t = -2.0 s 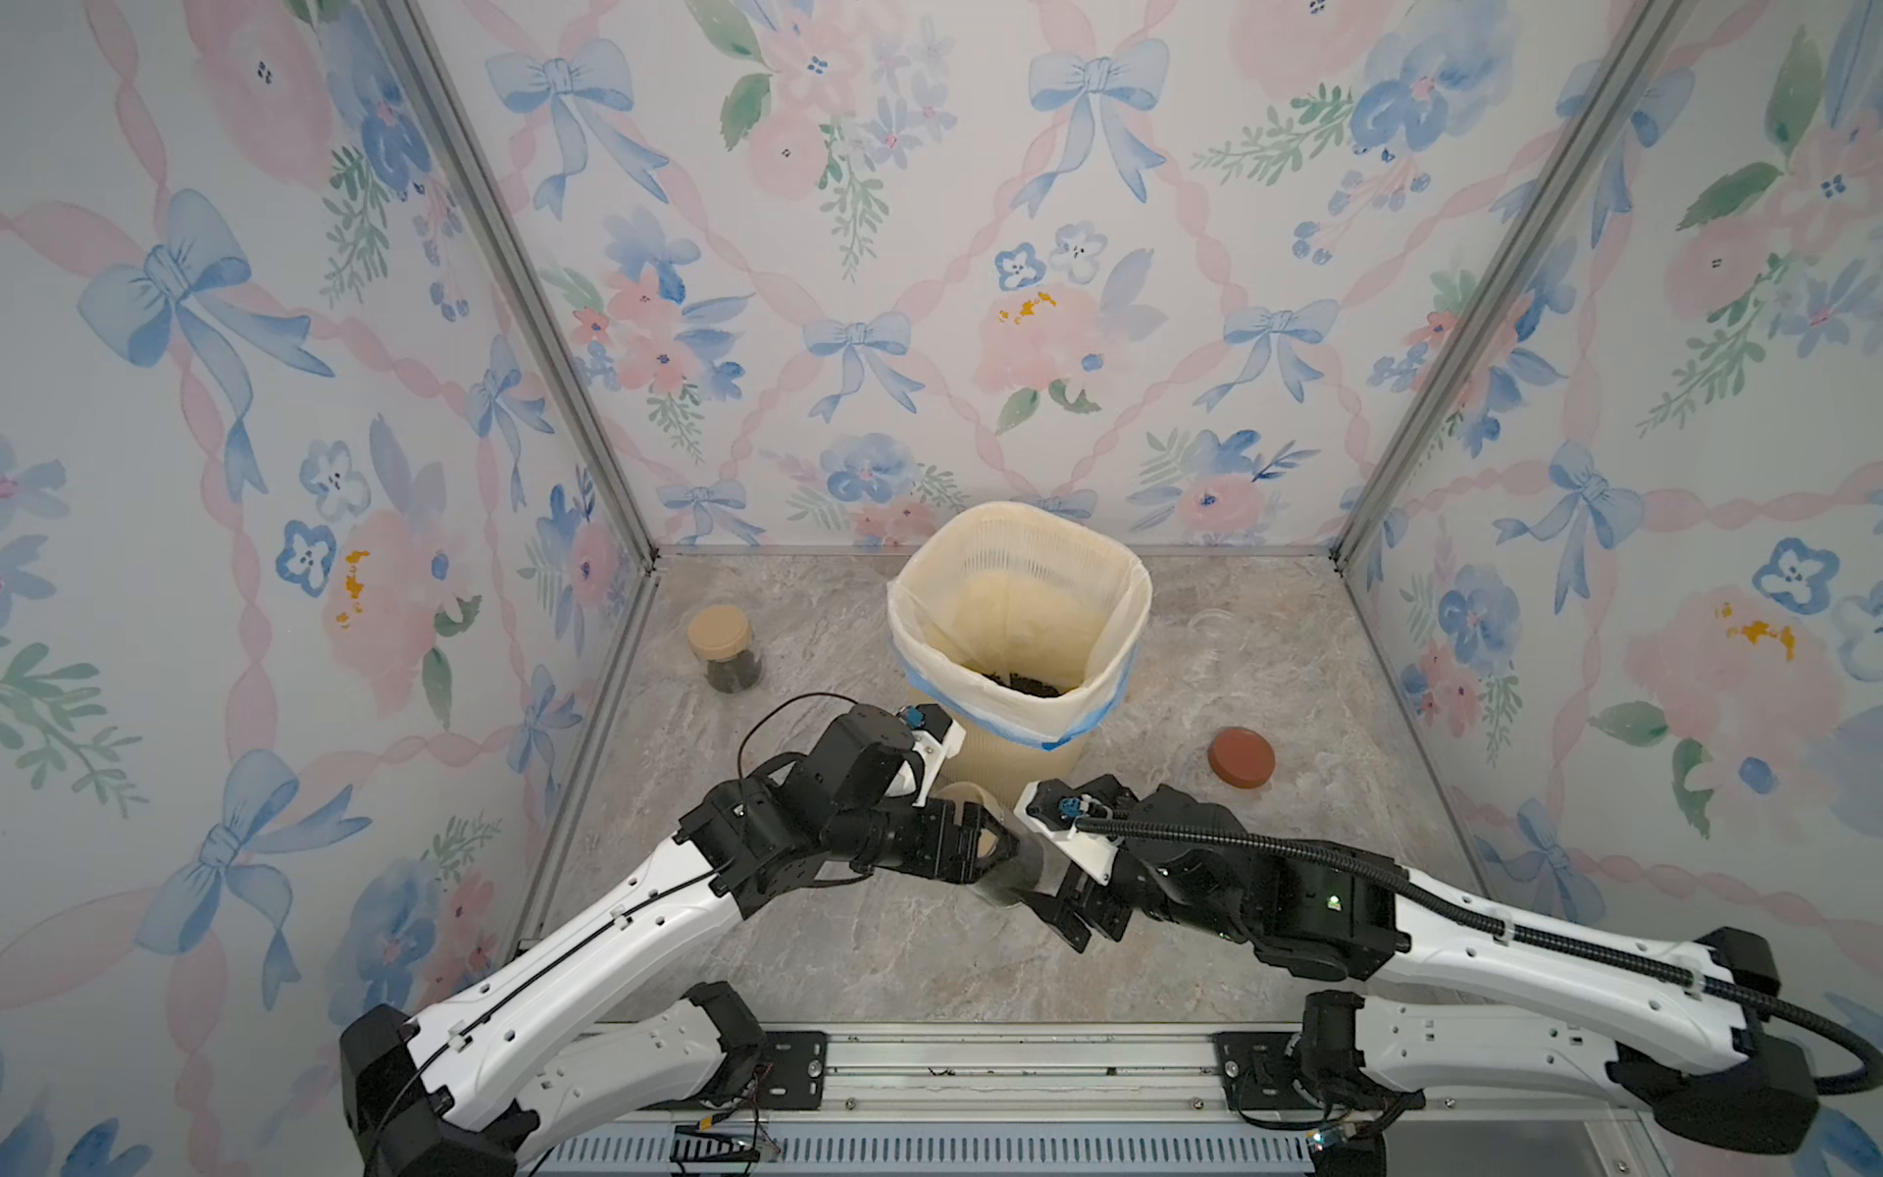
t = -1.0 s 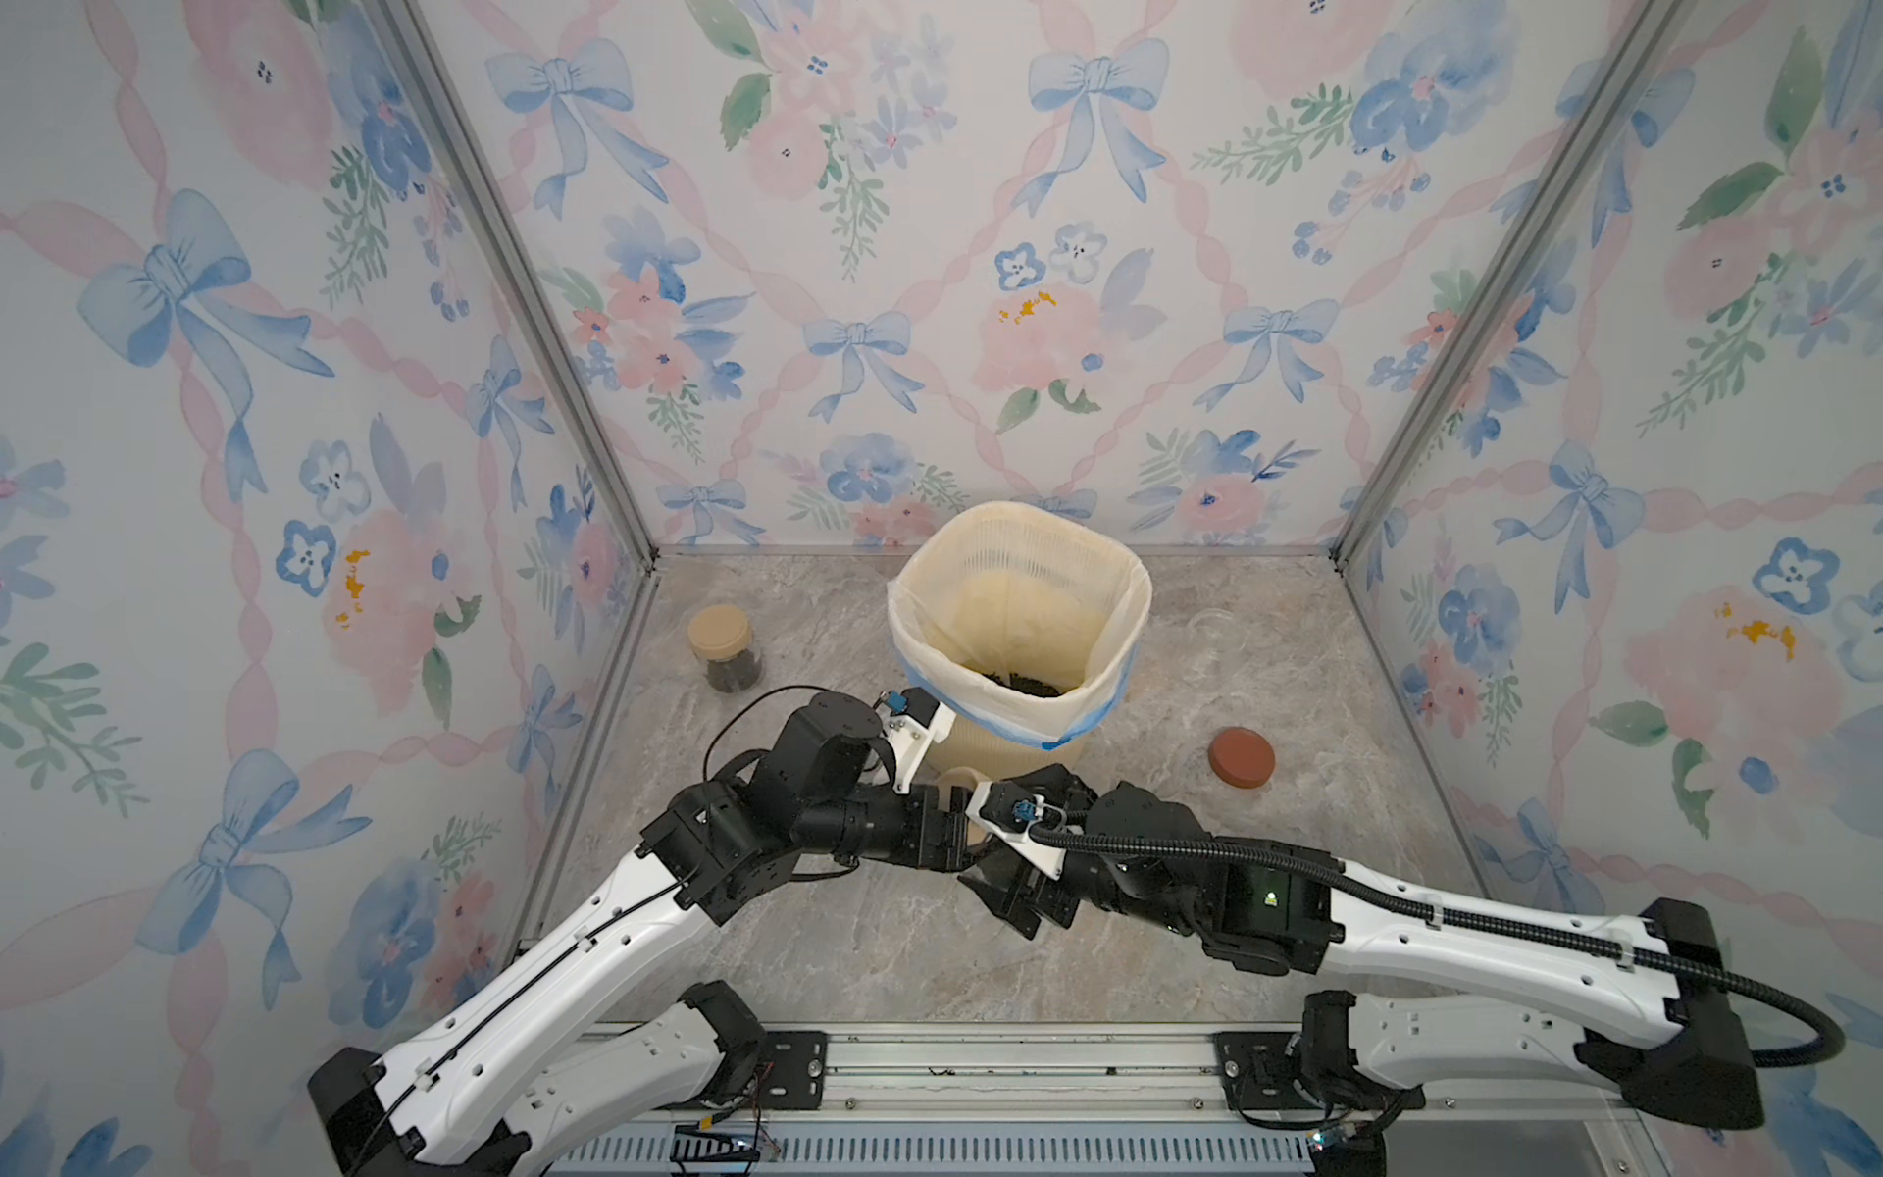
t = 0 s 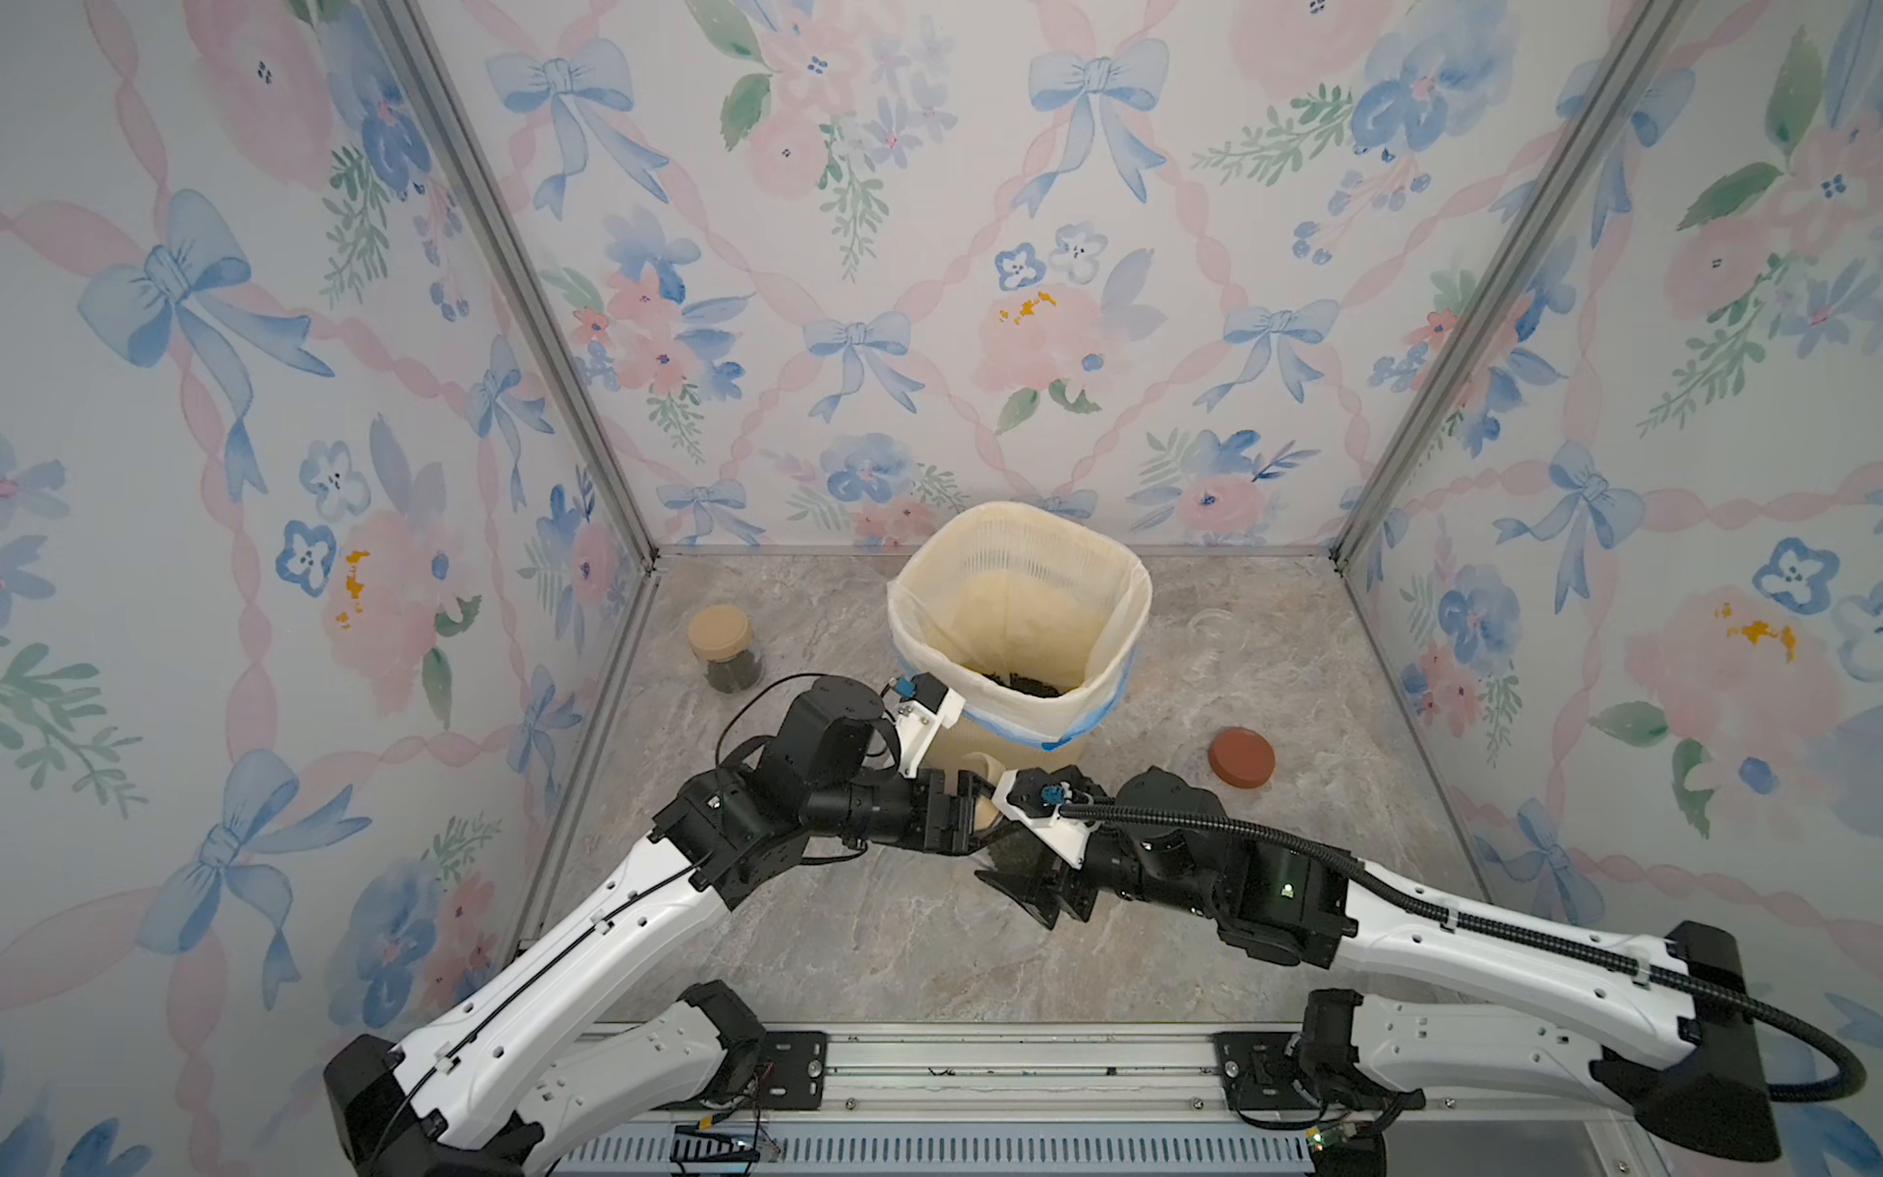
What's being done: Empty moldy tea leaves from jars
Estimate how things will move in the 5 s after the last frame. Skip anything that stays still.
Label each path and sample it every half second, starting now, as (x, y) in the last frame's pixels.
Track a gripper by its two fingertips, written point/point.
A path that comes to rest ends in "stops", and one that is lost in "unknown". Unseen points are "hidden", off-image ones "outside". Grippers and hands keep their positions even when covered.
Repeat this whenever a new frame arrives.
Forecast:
clear glass jar: (1015, 839) (1028, 839) (1041, 839) (1049, 834) (1050, 827) (1050, 818) (1059, 809) (1083, 800) (1102, 793) (1110, 787) (1118, 784)
tan round lid: (983, 800) (991, 805) (1000, 809) (1006, 804) (1006, 796) (1006, 783) (1006, 777) (965, 794) hidden (909, 862) (905, 866)
robot's left gripper: (975, 815)/(1023, 818) (975, 797)/(1028, 801) (978, 782)/(1031, 789) (986, 789)/(1032, 798) (988, 789)/(1030, 795) (986, 782)/(1031, 766) (986, 783)/(1030, 762) (943, 799)/(986, 781) (902, 838)/(964, 838) (847, 881)/(909, 884) (854, 879)/(925, 884)
robot's right gripper: (980, 869)/(1014, 791) (1000, 863)/(1034, 787) (1009, 876)/(1038, 801) (1015, 870)/(1045, 796) (1020, 866)/(1052, 792) (1021, 842)/(1061, 767) (1032, 833)/(1076, 760) (1052, 826)/(1100, 754) (1073, 819)/(1124, 751) stops

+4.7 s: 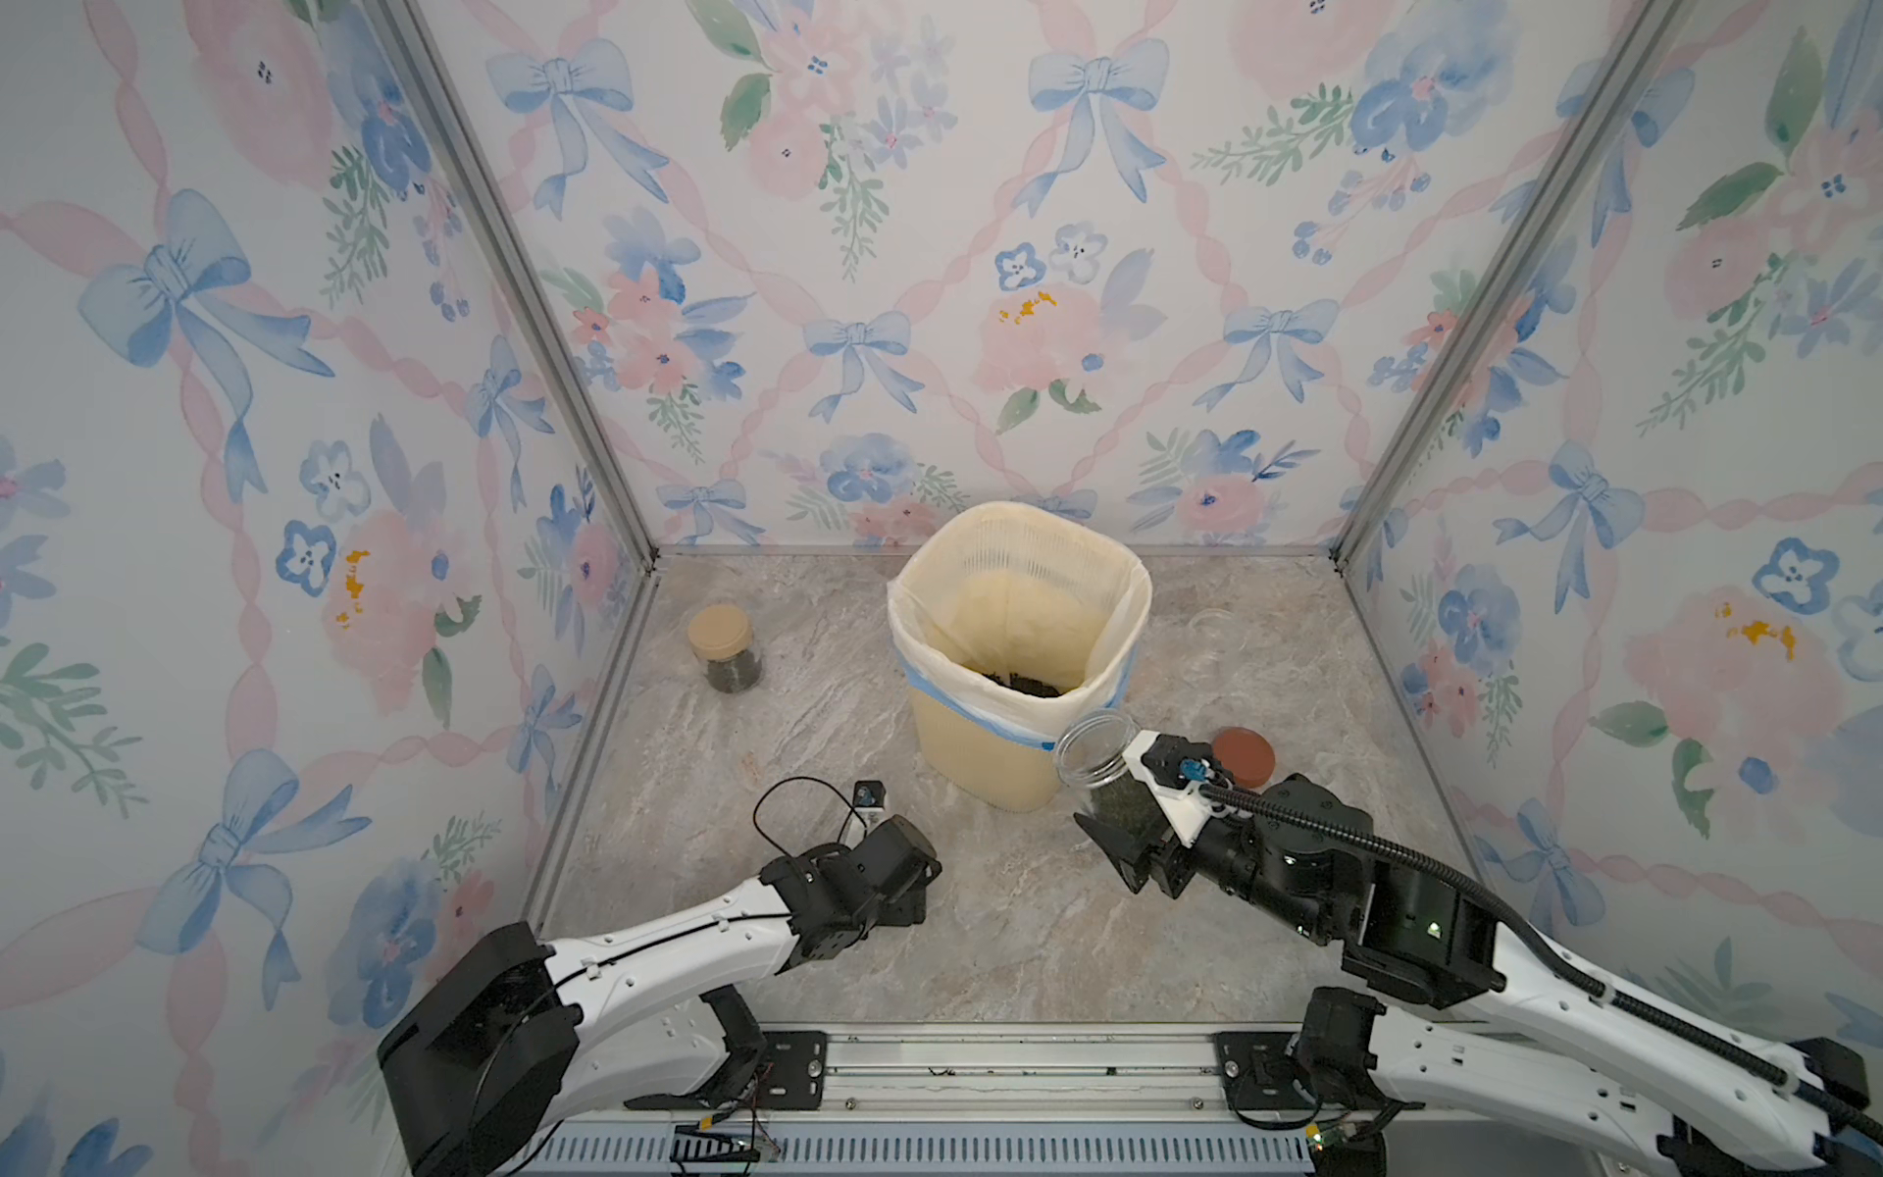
clear glass jar: (1112, 786) (1120, 783) (1124, 730) (1112, 648) (1102, 601) (1099, 593) (1099, 593) (1090, 599) (1086, 603) (1088, 614) (1078, 622)
robot's left gripper: (854, 877)/(916, 879) (860, 874)/(935, 880) (910, 733)/(992, 740) (934, 599)/(1021, 615) (996, 584)/(1060, 599) (1037, 589)/(1091, 594) (1060, 581)/(1103, 575) (1068, 585)/(1110, 579) (1077, 590)/(1113, 587) (1066, 586)/(1104, 569) (1067, 590)/(1094, 548)
robot's right gripper: (1078, 814)/(1132, 749) (1086, 812)/(1140, 748) (1085, 762)/(1144, 701) (1083, 647)/(1143, 611) (1059, 625)/(1113, 602) (1052, 620)/(1102, 600) (1049, 621)/(1099, 597) (1036, 634)/(1083, 606) (1034, 638)/(1081, 611) (1039, 640)/(1094, 602) (1029, 639)/(1095, 589)

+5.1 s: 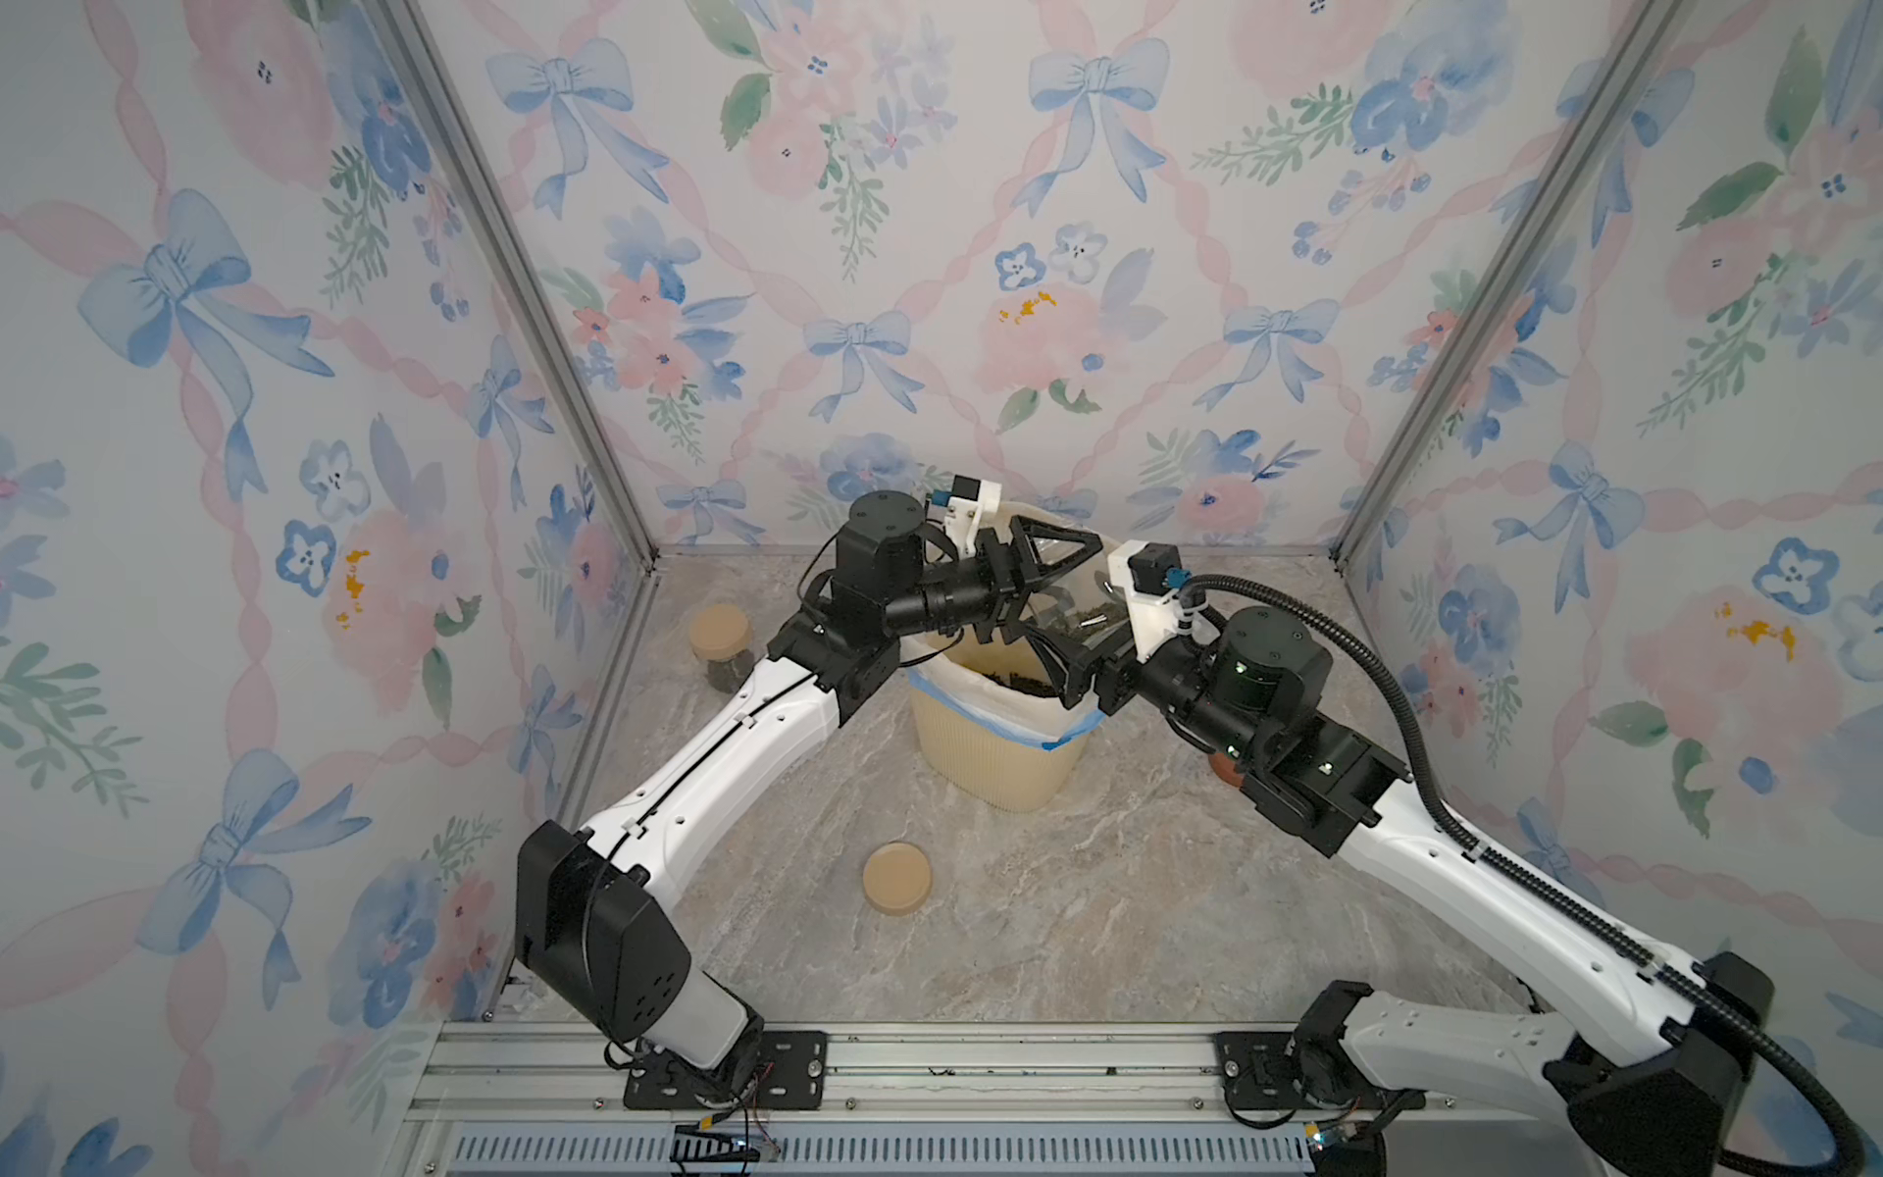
clear glass jar: (1074, 624) (1069, 621) (1068, 621) (1068, 619) (1077, 584) (1080, 556) (1053, 586) (1026, 615) (1015, 623) (1015, 617) (1027, 594)
robot's left gripper: (1071, 593)/(1095, 549) (1070, 599)/(1091, 550) (1072, 602)/(1088, 550) (1070, 608)/(1086, 547) (1024, 578)/(1036, 518) (921, 504)/(937, 455) (818, 592)/(857, 553) (819, 647)/(865, 614) (816, 647)/(862, 614) (816, 645)/(862, 612) (830, 576)/(872, 542)
robot's right gripper: (1026, 631)/(1094, 580) (1023, 614)/(1092, 564) (1026, 610)/(1092, 567) (1024, 619)/(1086, 573) (1046, 598)/(1107, 562) (1045, 567)/(1105, 543) (1013, 593)/(1074, 581) (984, 630)/(1045, 610) (996, 671)/(1055, 647) (989, 645)/(1050, 619) (996, 605)/(1059, 581)

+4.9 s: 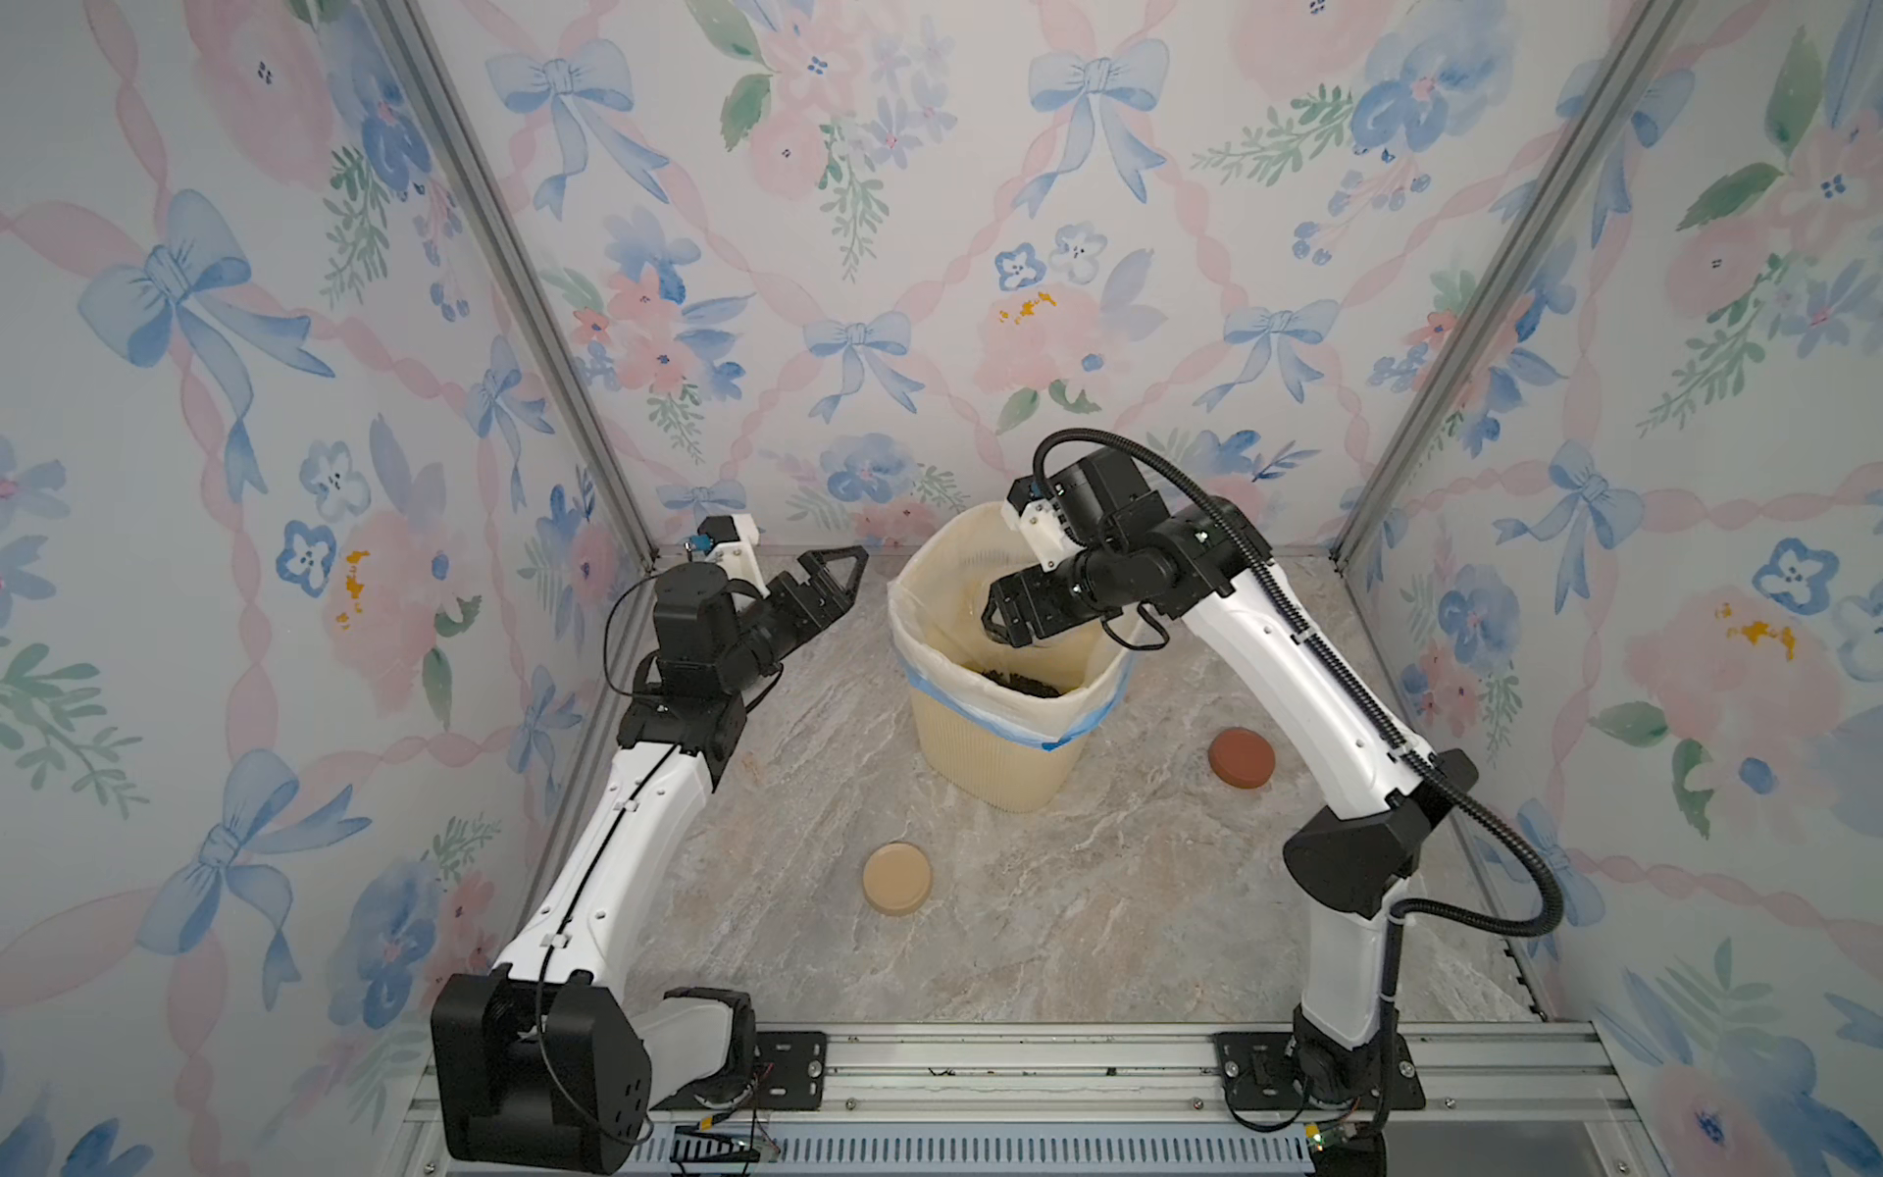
clear glass jar: (1018, 597) (1062, 583) (1068, 561) (1065, 552) (1064, 559) stops
robot's left gripper: (820, 589)/(863, 555) (895, 526)/(931, 490) (923, 502)/(991, 540) (991, 502)/(1034, 594) (1043, 502)/(1069, 601) (1083, 524)/(1101, 621) stops
robot's right gripper: (988, 619)/(1050, 595) (1039, 590)/(1105, 563) (1057, 535)/(1121, 527) (1037, 566)/(1099, 562) (1043, 570)/(1106, 568) (1031, 580)/(1094, 578) stops

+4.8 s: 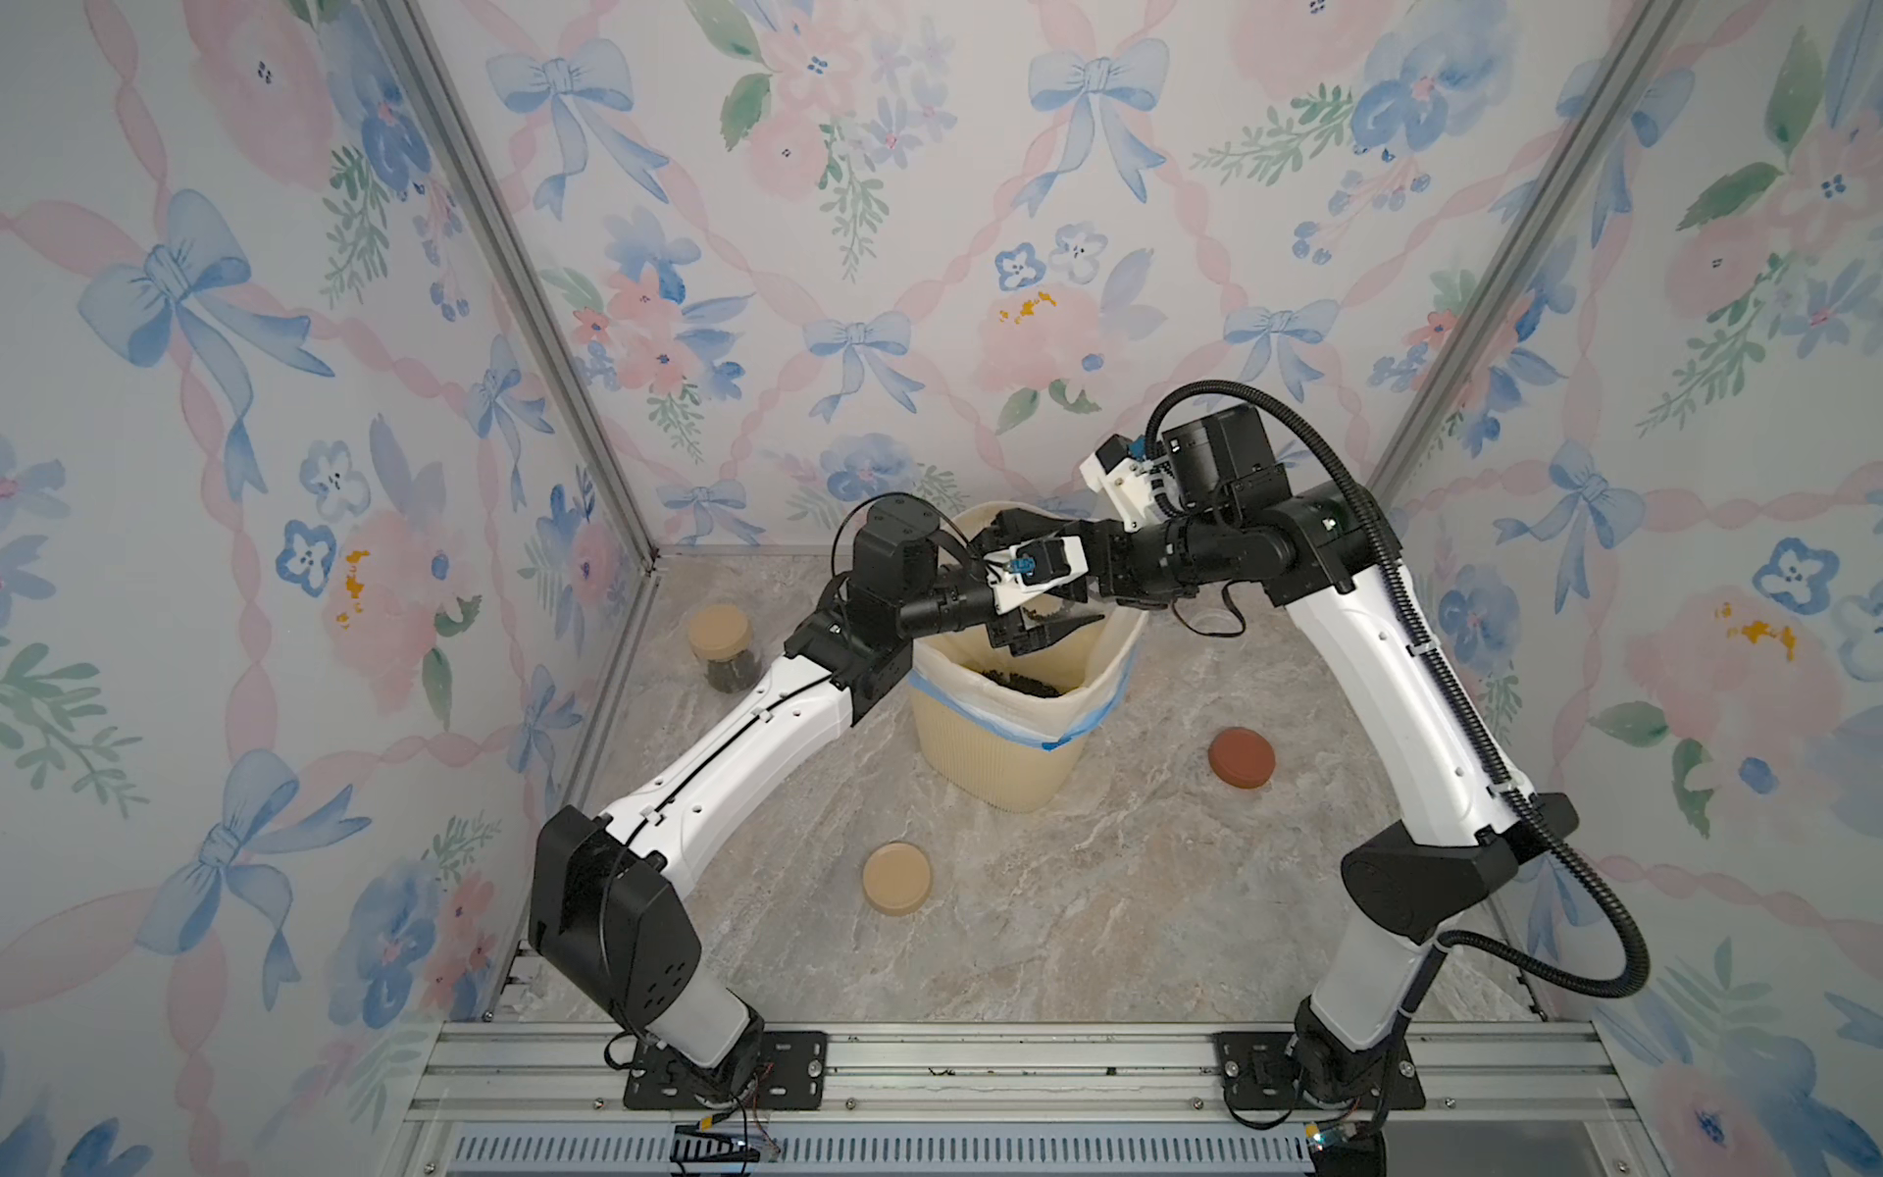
clear glass jar: (1053, 571) (1063, 565) (1075, 561) (1067, 567) (1059, 571) (1059, 571) (1061, 569) (1065, 563) (1070, 555) (1068, 545) (1064, 534)
robot's left gripper: (1072, 528)/(1094, 609) (1033, 515)/(1062, 602) (1036, 515)/(1066, 606) (1060, 523)/(1086, 615) (1069, 528)/(1094, 619) (1070, 537)/(1092, 616) (1072, 539)/(1094, 617) (1070, 538)/(1093, 614) (1057, 529)/(1084, 603) stops
robot's right gripper: (1029, 576)/(1083, 584) (1052, 559)/(1106, 571) (1055, 560)/(1109, 572) (1042, 568)/(1097, 579) (1036, 572)/(1090, 582) (1035, 572)/(1091, 584) (1042, 565)/(1103, 580) (1054, 561)/(1114, 576) (1066, 550)/(1123, 566) (1062, 540)/(1115, 553) (1046, 536)/(1099, 540)

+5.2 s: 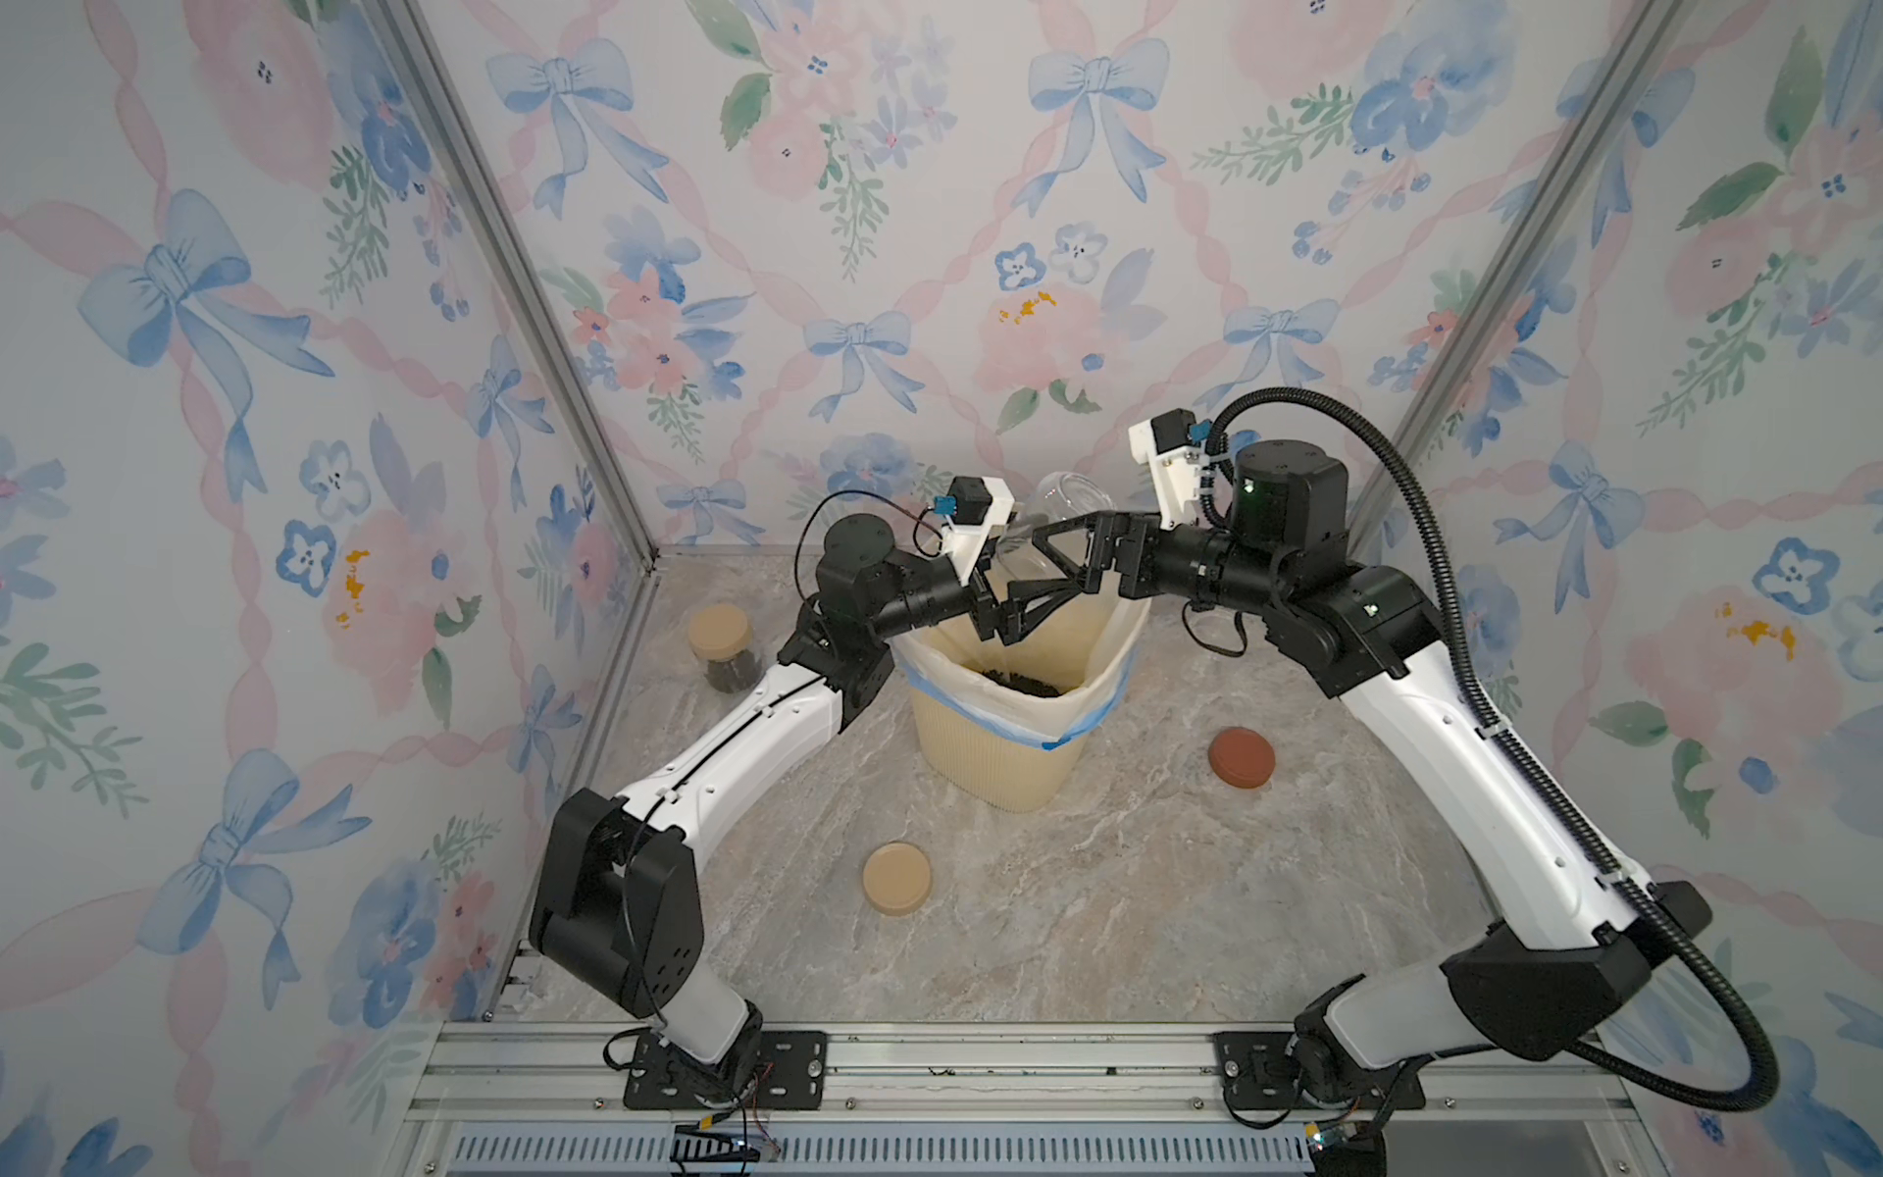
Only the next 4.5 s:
clear glass jar: (1062, 530) (1060, 529) (1058, 527) (1056, 525) (1054, 521) (1050, 524) (1018, 524) (1010, 510) (1031, 515) (1057, 530)
robot's left gripper: (1046, 525)/(1079, 583) (1043, 521)/(1077, 553) (1057, 536)/(1086, 558) (1055, 540)/(1085, 563) (1020, 541)/(1056, 565) (962, 513)/(1000, 545) (887, 509)/(932, 534) (851, 531)/(898, 546) (852, 531)/(898, 547) (927, 539)/(976, 597)
robot's right gripper: (1034, 536)/(1089, 533) (1020, 510)/(1080, 501) (1014, 507)/(1076, 499) (1014, 499)/(1070, 496) (1011, 506)/(1067, 505) (1008, 495)/(1071, 497) (970, 534)/(1039, 502) (974, 502)/(1052, 454) (1020, 464)/(1093, 449) (1039, 471)/(1088, 499)

